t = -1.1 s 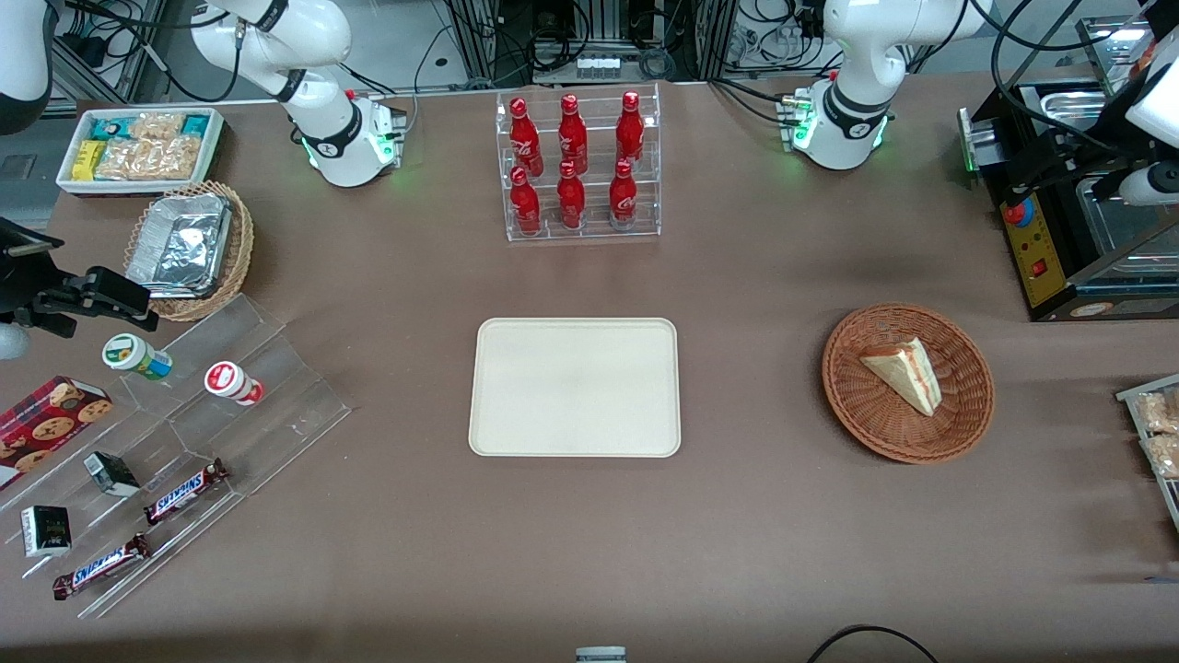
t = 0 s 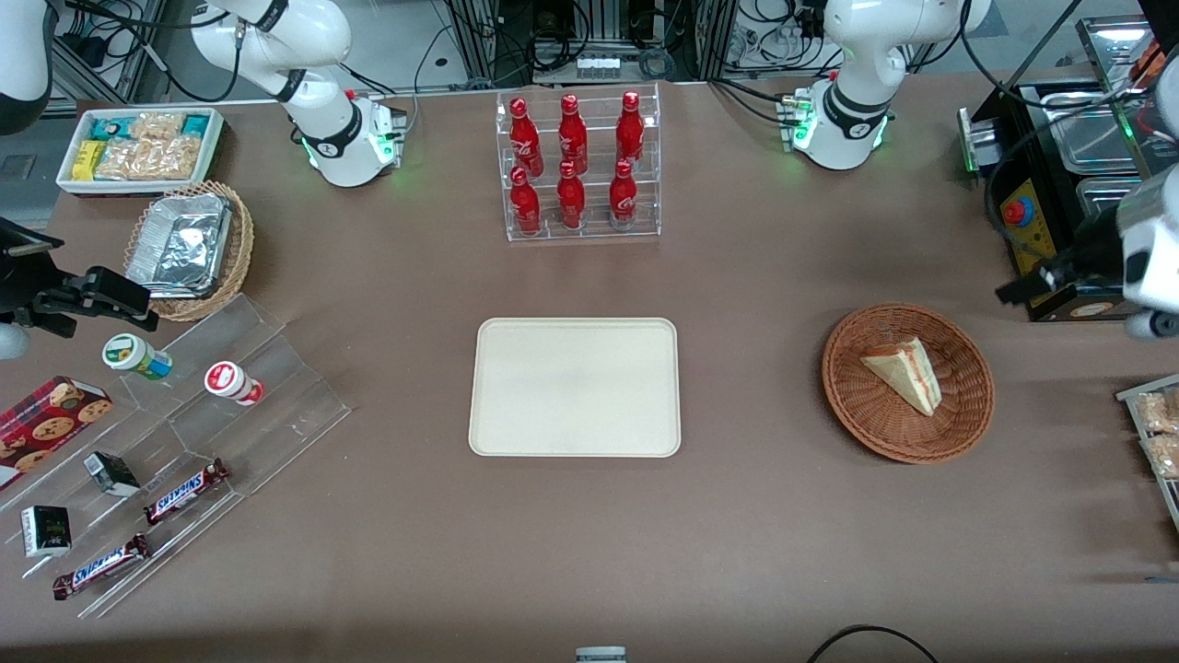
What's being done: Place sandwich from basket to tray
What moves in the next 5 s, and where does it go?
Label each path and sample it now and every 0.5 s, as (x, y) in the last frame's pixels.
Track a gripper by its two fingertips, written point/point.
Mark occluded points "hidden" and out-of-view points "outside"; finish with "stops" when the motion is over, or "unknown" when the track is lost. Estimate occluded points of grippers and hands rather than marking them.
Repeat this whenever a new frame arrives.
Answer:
triangular sandwich: (906, 374) (906, 374) (906, 374) (907, 376) (908, 378) (910, 372) (899, 361) (818, 365) (708, 388) (644, 400) (627, 400)
gripper: (1002, 296)/(1059, 263) (963, 349)/(995, 306) (931, 370)/(952, 327) (916, 378)/(938, 337) (894, 377)/(918, 337) (895, 366)/(908, 344) (899, 334)/(909, 324) (816, 324)/(828, 317) (678, 358)/(686, 356) (633, 370)/(643, 368) (626, 372)/(636, 370)

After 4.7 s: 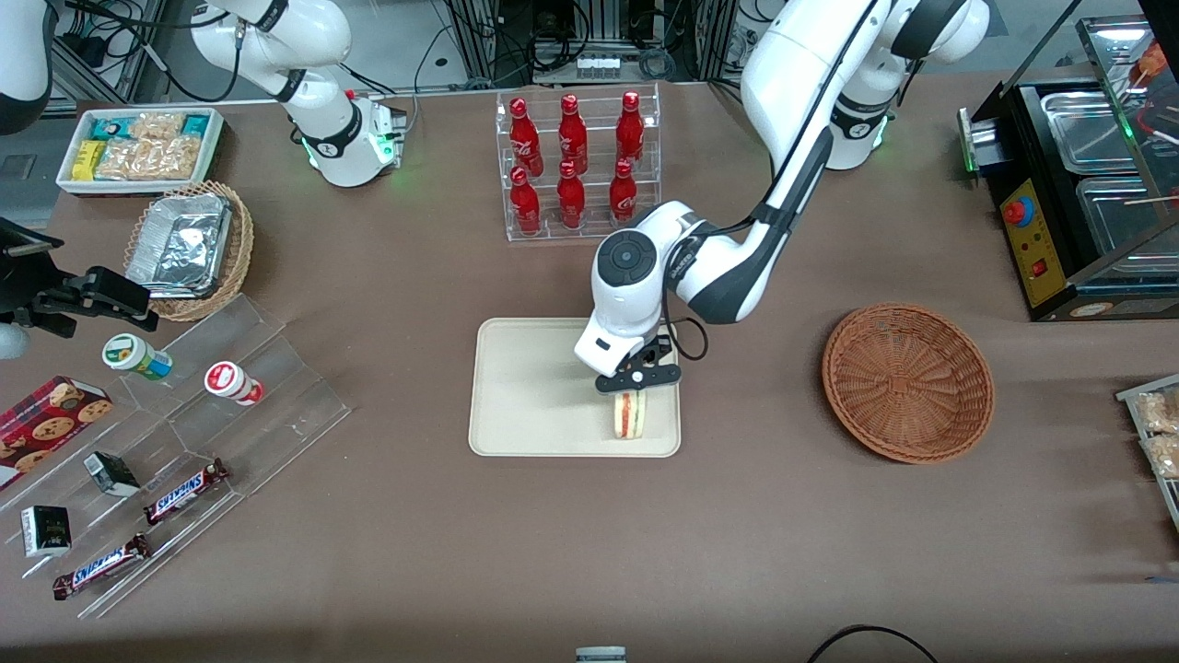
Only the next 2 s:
gripper: (627, 371)/(636, 369) (621, 374)/(641, 370) (620, 367)/(673, 355) (724, 334)/(786, 308) (836, 300)/(903, 271)

